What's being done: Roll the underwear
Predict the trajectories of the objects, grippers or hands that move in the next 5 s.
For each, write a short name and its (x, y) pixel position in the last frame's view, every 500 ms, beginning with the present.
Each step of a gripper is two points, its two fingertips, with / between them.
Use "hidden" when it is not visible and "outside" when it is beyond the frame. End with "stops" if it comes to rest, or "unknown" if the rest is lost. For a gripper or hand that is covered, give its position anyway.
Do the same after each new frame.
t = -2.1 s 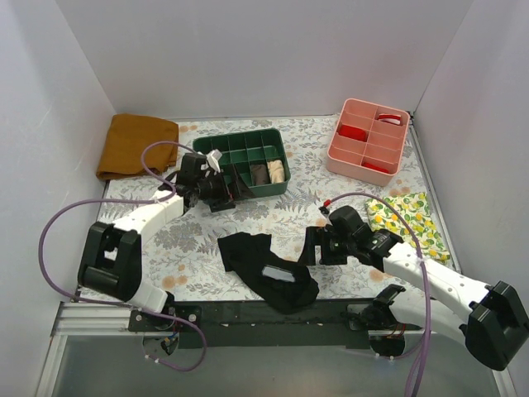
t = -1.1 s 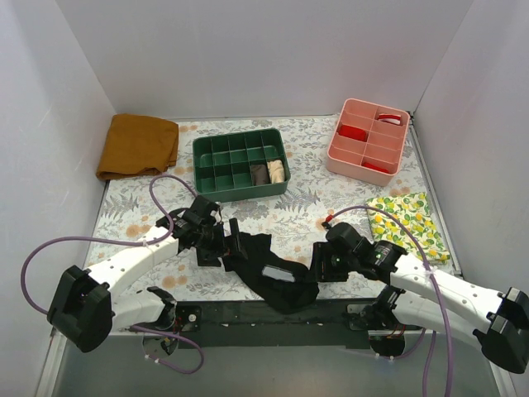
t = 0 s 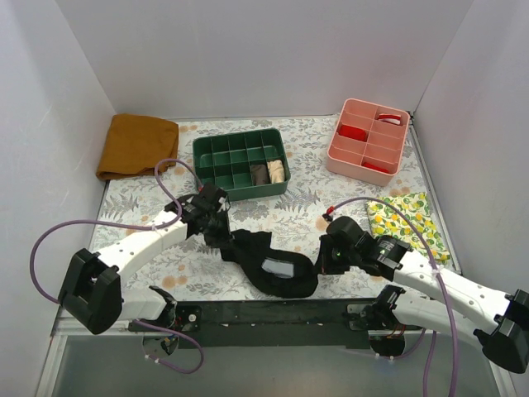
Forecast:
black underwear: (269, 265) (281, 217) (289, 208) (281, 238) (277, 251) stops
robot's left gripper: (232, 246)/(234, 246) (242, 197)/(244, 196) (255, 183)/(257, 182) (224, 247)/(231, 244) (216, 255)/(225, 250) (213, 269)/(229, 255) (222, 256)/(233, 245) (220, 259)/(229, 248) (216, 249)/(224, 240) (212, 245)/(228, 231) (223, 243)/(233, 236)
robot's right gripper: (314, 269)/(314, 269) (328, 206)/(328, 206) (329, 204)/(329, 204) (299, 272)/(301, 272) (291, 286)/(296, 283) (293, 258)/(299, 256) (297, 246)/(303, 244) (301, 242)/(307, 241) stops

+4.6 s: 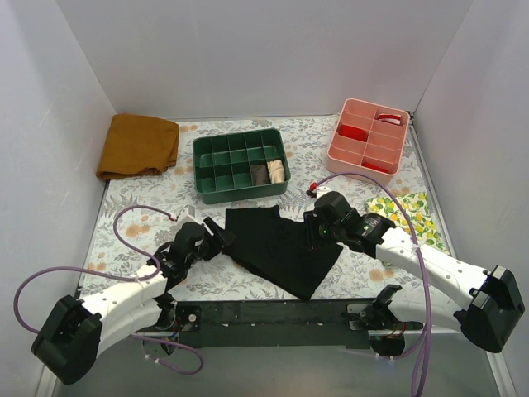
robot's left gripper: (221, 243)/(233, 235) (217, 244)/(233, 232) (221, 243)/(233, 234) (224, 247)/(225, 246) (219, 233)/(221, 232) (224, 229)/(226, 229) (246, 207)/(248, 207) (251, 206)/(275, 201) (232, 223)/(257, 214) (262, 271)/(286, 263) (266, 276)/(290, 267)
robot's right gripper: (302, 242)/(308, 241) (303, 243)/(309, 242) (303, 243)/(309, 241) (304, 246)/(310, 244) (318, 258)/(318, 258) (312, 269)/(312, 269) (300, 297)/(300, 297) (296, 268)/(303, 265) (302, 228)/(302, 228) (287, 217)/(287, 217) (299, 219)/(299, 219)

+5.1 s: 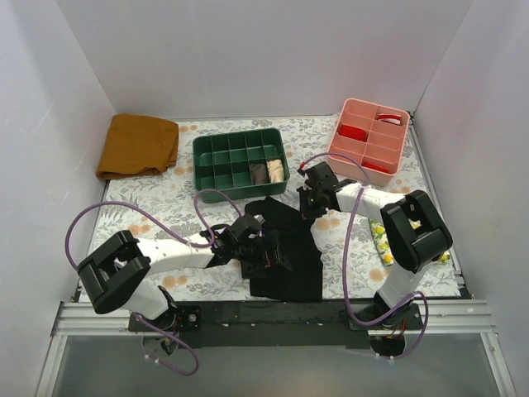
robot's left gripper: (266, 276)/(290, 267) (248, 271)/(274, 261) (239, 232)/(265, 222) (241, 233)/(266, 224) (235, 270)/(257, 258) (233, 267)/(257, 254) (225, 239)/(252, 231) (225, 220)/(252, 216) (211, 226)/(237, 217) (214, 231)/(234, 223) (223, 226)/(229, 223)
robot's right gripper: (300, 219)/(300, 219) (312, 231)/(312, 231) (315, 266)/(315, 266) (311, 234)/(311, 234) (302, 224)/(302, 224) (301, 223)/(301, 223) (308, 227)/(308, 227) (308, 229)/(308, 229) (316, 209)/(327, 211) (316, 214)/(326, 216) (316, 213)/(325, 215)

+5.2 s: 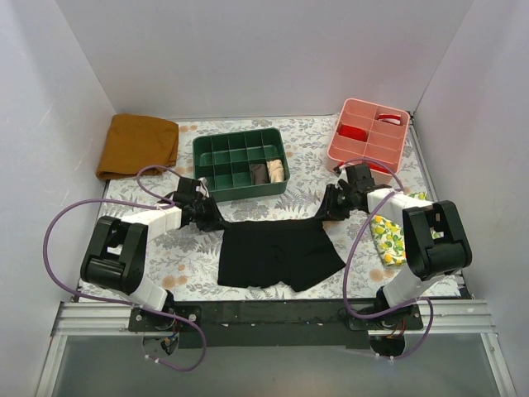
black underwear: (278, 254) (277, 244) (272, 234) (273, 247) (271, 247) (273, 239) (277, 232) (277, 232) (276, 235) (275, 240) (274, 242)
robot's left gripper: (225, 227)/(228, 225) (225, 218)/(226, 217) (214, 208)/(215, 208) (205, 223)/(207, 222) (222, 218)/(223, 217) (224, 208)/(226, 207) (214, 209)/(234, 199) (228, 212)/(233, 209) (233, 240)/(235, 239) (227, 253)/(230, 251) (236, 224)/(244, 218)
robot's right gripper: (316, 216)/(320, 217) (318, 204)/(318, 204) (321, 214)/(321, 214) (327, 211)/(327, 211) (321, 218)/(321, 218) (312, 198)/(312, 198) (309, 187)/(321, 187) (317, 198)/(317, 198) (314, 228)/(314, 228) (310, 256)/(310, 256) (301, 247)/(301, 247)

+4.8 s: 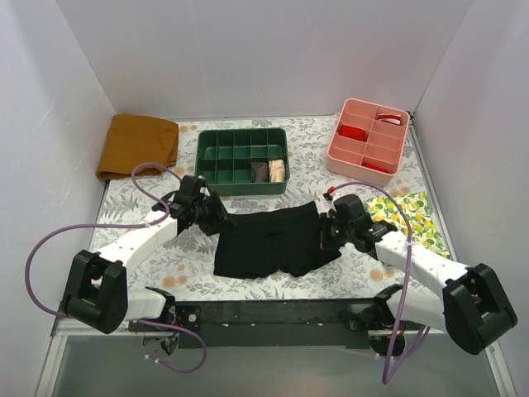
black underwear: (274, 242) (274, 242) (272, 242) (270, 242) (269, 242) (269, 242) (269, 242) (269, 242) (264, 243) (259, 243) (259, 243)
robot's left gripper: (227, 228)/(235, 222) (245, 247)/(254, 242) (241, 258)/(250, 254) (234, 253)/(246, 248) (244, 247)/(257, 242) (242, 258)/(254, 253) (241, 245)/(264, 236) (257, 232)/(278, 223) (252, 232)/(274, 225) (254, 214)/(278, 206) (282, 212)/(301, 203)
robot's right gripper: (310, 244)/(310, 244) (295, 264)/(295, 264) (299, 270)/(299, 270) (304, 264)/(304, 264) (293, 259)/(293, 259) (293, 267)/(293, 267) (295, 253)/(297, 253) (312, 254)/(313, 254) (331, 252)/(336, 253) (329, 250)/(337, 252) (328, 248)/(336, 251)

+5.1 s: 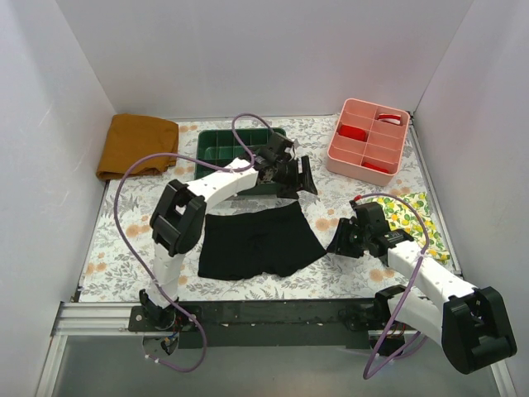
black underwear: (259, 243) (259, 243) (259, 243) (259, 243) (259, 243) (259, 243) (259, 243) (259, 243) (260, 242) (271, 235) (272, 233)
robot's left gripper: (298, 197)/(316, 193) (289, 204)/(303, 203) (293, 204)/(306, 203) (295, 208)/(308, 208) (291, 208)/(304, 208) (290, 207)/(301, 207) (294, 207)/(298, 207) (297, 208)/(298, 208) (297, 203)/(299, 203) (306, 191)/(308, 191) (300, 198)/(302, 197)
robot's right gripper: (327, 249)/(335, 251) (328, 245)/(336, 247) (326, 245)/(333, 246) (323, 244)/(331, 245) (322, 253)/(329, 254) (320, 249)/(327, 251) (323, 250)/(323, 250) (323, 248)/(323, 248) (323, 245)/(323, 245) (335, 237)/(335, 237) (325, 235)/(325, 235)

